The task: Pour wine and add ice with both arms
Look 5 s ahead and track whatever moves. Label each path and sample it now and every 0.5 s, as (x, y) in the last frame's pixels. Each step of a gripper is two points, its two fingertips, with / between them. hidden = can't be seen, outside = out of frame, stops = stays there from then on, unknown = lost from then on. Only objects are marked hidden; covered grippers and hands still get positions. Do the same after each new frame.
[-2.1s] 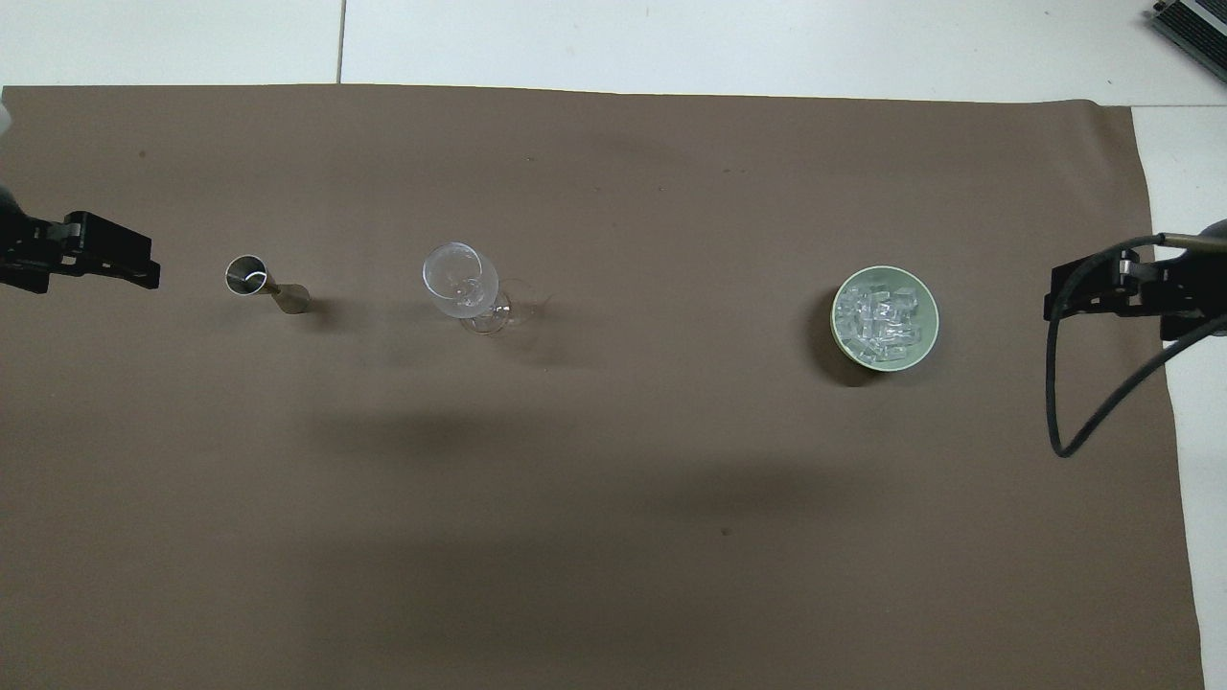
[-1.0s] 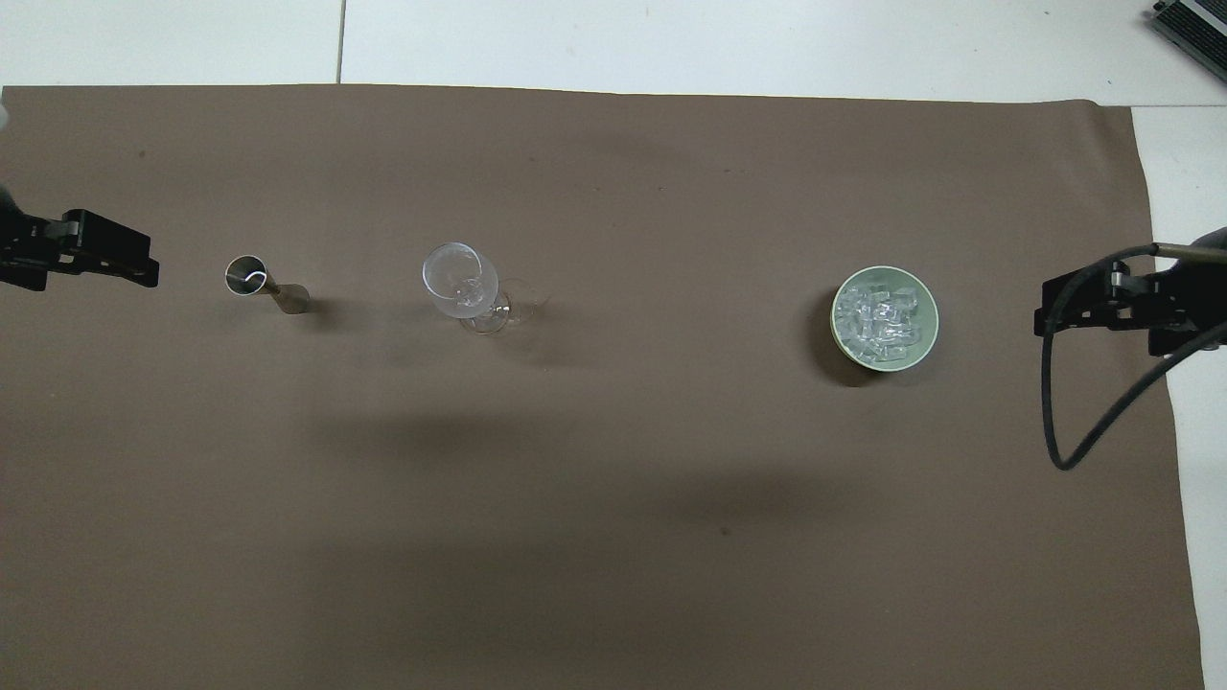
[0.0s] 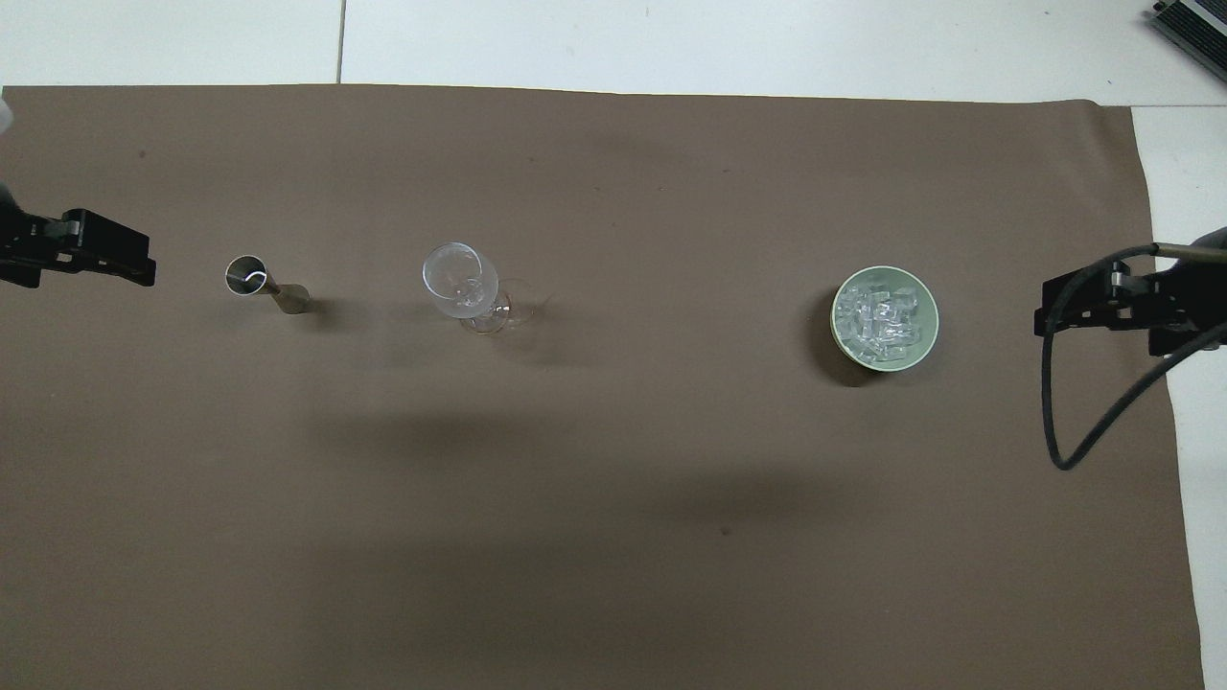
robot's left gripper: (173, 272)/(70, 269) (171, 272)/(86, 246) (126, 290)/(86, 252) (139, 307)/(134, 257) (174, 308)/(179, 245) (217, 322)/(224, 260) (259, 321)/(268, 260) (268, 314)/(273, 250) (283, 309)/(287, 261) (271, 311)/(274, 262) (278, 305)/(280, 270)

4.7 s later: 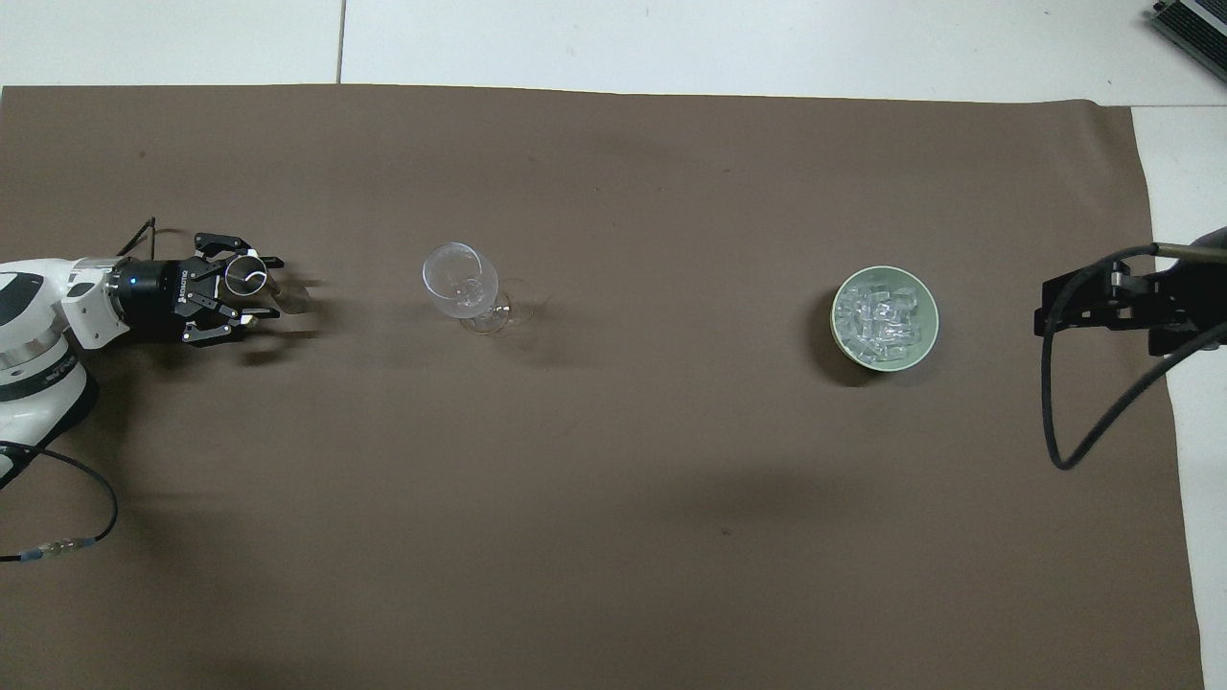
metal jigger: (267, 286) (266, 285) (261, 263) (265, 244) (299, 238) (345, 244) (350, 245) (347, 241) (356, 240) (353, 240) (364, 242)
robot's left gripper: (273, 310)/(277, 264) (279, 301)/(281, 274) (282, 295)/(283, 278) (278, 258)/(279, 241) (324, 254)/(327, 236) (365, 259)/(369, 241) (370, 260)/(374, 242) (357, 260)/(361, 242) (369, 258)/(373, 240) (363, 259)/(367, 241) (375, 261)/(378, 243)

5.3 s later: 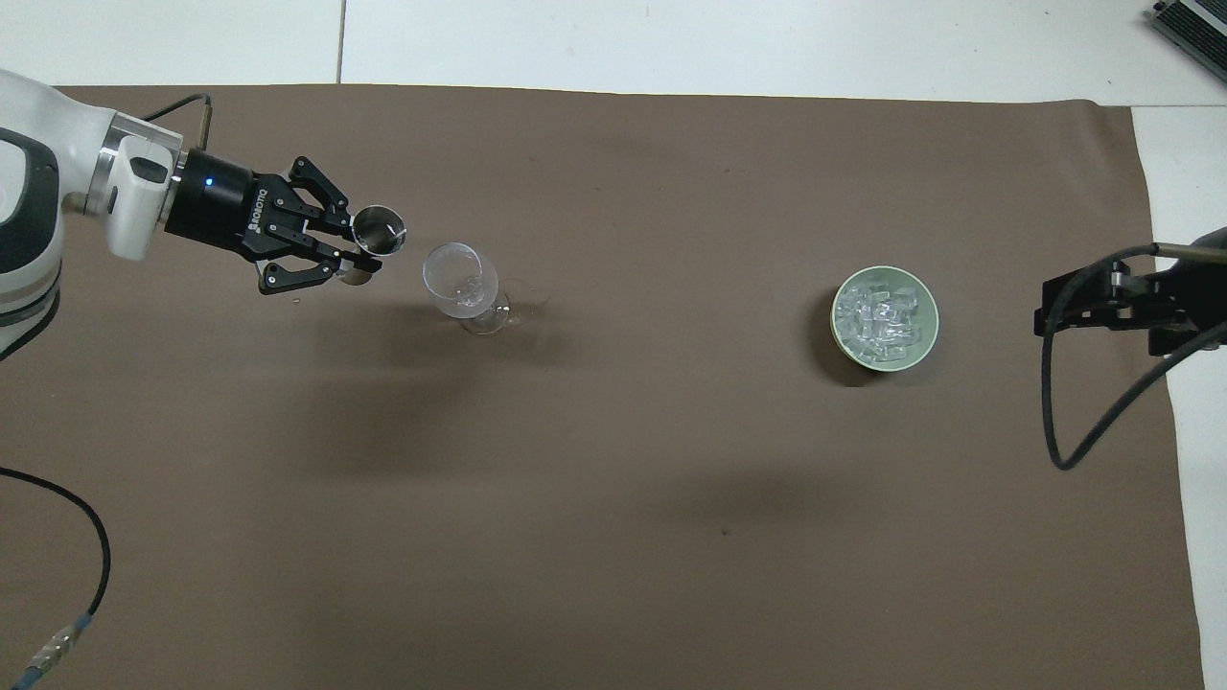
metal jigger: (370, 243) (368, 245) (383, 253) (396, 255) (405, 256) (400, 254) (398, 253) (397, 252) (397, 251) (397, 251) hidden
robot's left gripper: (372, 263)/(375, 245) (368, 267)/(371, 250) (379, 274)/(382, 256) (398, 277)/(400, 259) (393, 278)/(394, 261) (388, 274)/(388, 257) (381, 271)/(381, 253) (386, 275)/(386, 257) (377, 267)/(377, 249) (373, 261)/(372, 242) (372, 256)/(373, 237)

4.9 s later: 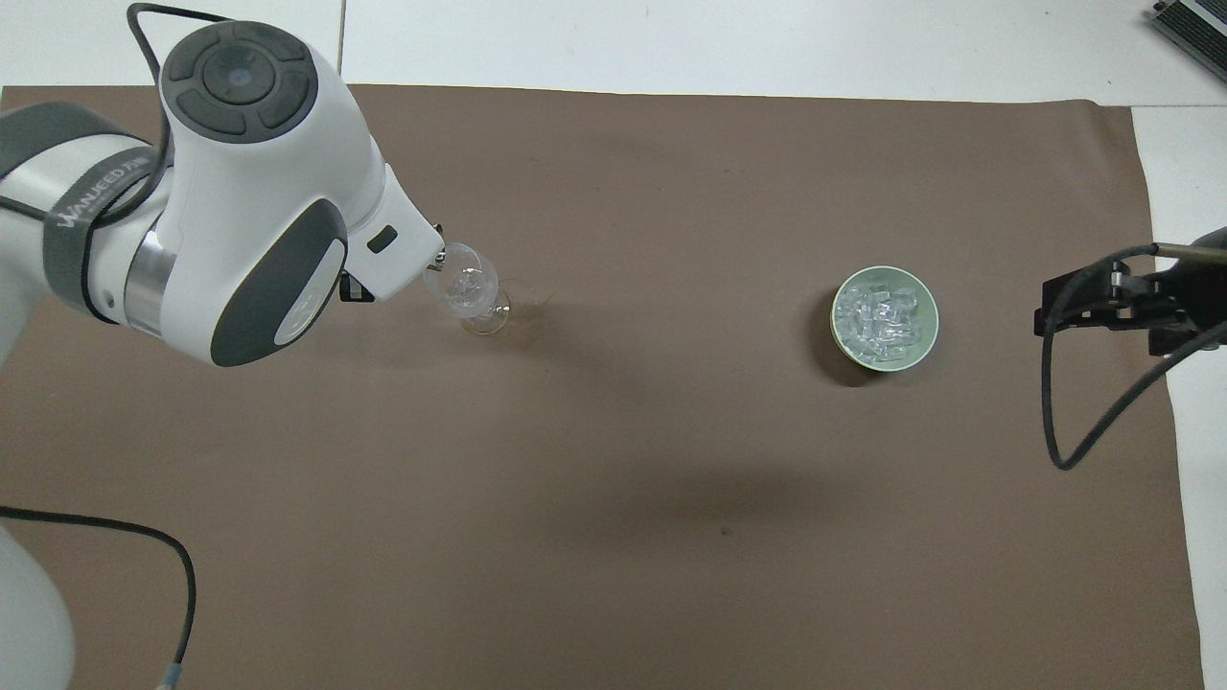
metal jigger: hidden hidden hidden hidden (359, 232) (336, 220) (253, 241) (204, 271) (209, 288) (221, 299) (222, 301)
robot's left gripper: (376, 259)/(376, 240) (374, 255)/(374, 236) (377, 268)/(377, 248) (357, 263)/(356, 243) (332, 259)/(329, 240) (318, 237)/(319, 220) (253, 241)/(255, 223) (226, 287)/(226, 271) (240, 305)/(240, 290) stops

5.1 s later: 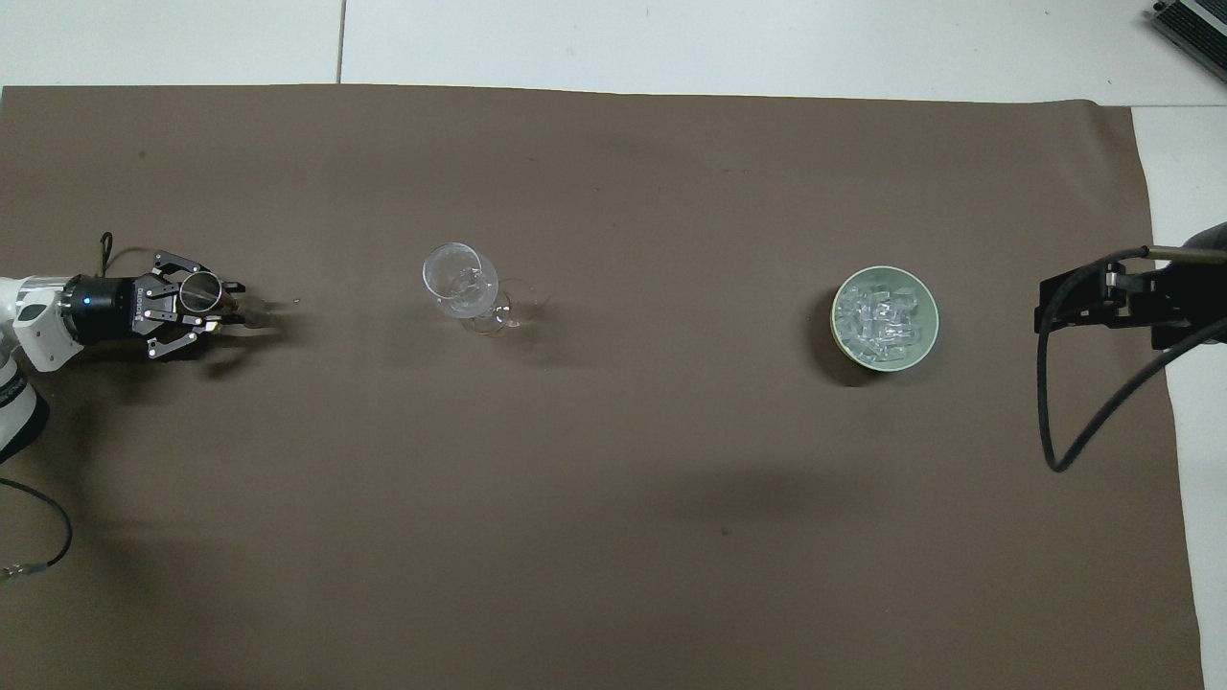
robot's left gripper: (240, 315)/(241, 291) (214, 325)/(214, 279) (135, 325)/(137, 272) (121, 291)/(127, 235) (180, 239)/(149, 184) (177, 232)/(107, 202) (161, 251)/(65, 229) (161, 268)/(60, 253) (165, 269)/(62, 252) (163, 268)/(58, 251) (144, 264)/(39, 252)
robot's right gripper: (1151, 335)/(1041, 321) (1131, 300)/(1026, 286) (1011, 297)/(928, 287) (943, 308)/(875, 303) (905, 322)/(859, 320) (896, 318)/(877, 317) (921, 302)/(900, 300) (896, 268)/(873, 265) (711, 270)/(688, 264) (546, 244)/(521, 233) (462, 249)/(437, 238)

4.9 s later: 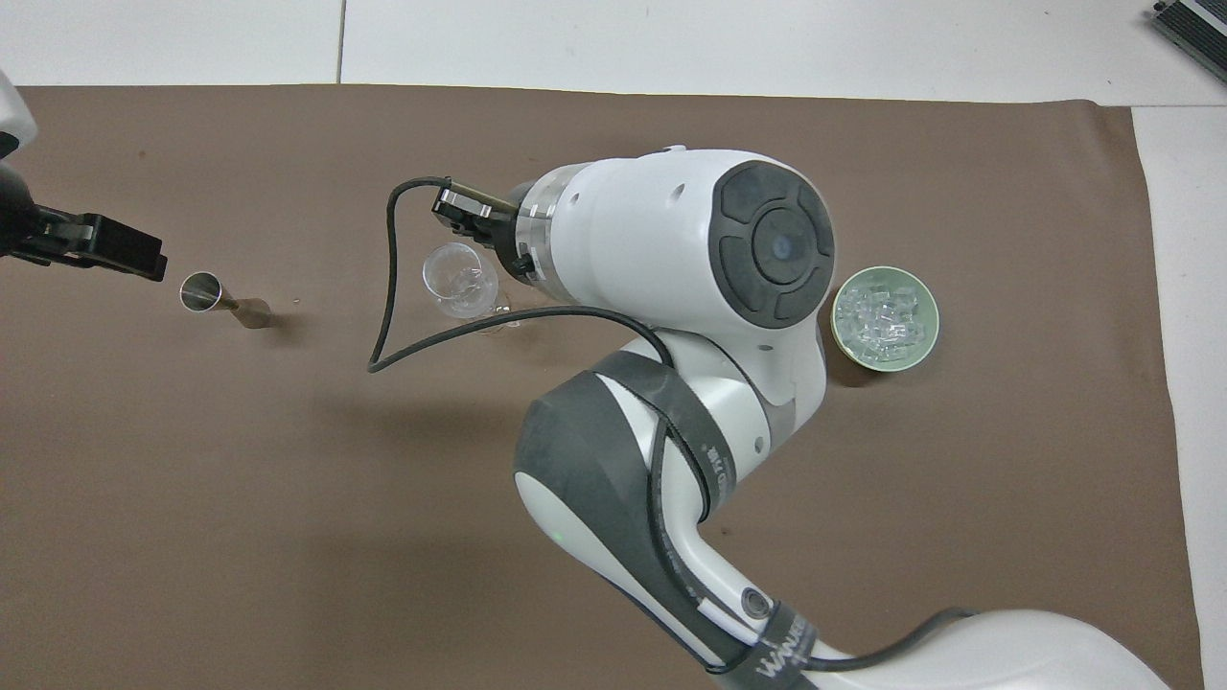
robot's left gripper: (147, 265)/(42, 252) (141, 264)/(36, 252) (136, 264)/(30, 253) (133, 264)/(27, 253) (139, 264)/(33, 252) (133, 265)/(25, 254) (129, 261)/(19, 259) (115, 259)/(5, 262) (118, 260)/(10, 264) (118, 257)/(9, 261) (114, 240)/(5, 244)
robot's right gripper: (469, 244)/(444, 233) (454, 271)/(430, 262) (457, 280)/(433, 273) (455, 271)/(432, 263) (464, 276)/(419, 260) (492, 244)/(427, 222) (690, 227)/(606, 188) (892, 285)/(791, 256) (1008, 319)/(897, 295) (1083, 339)/(968, 312) (1088, 334)/(973, 315)

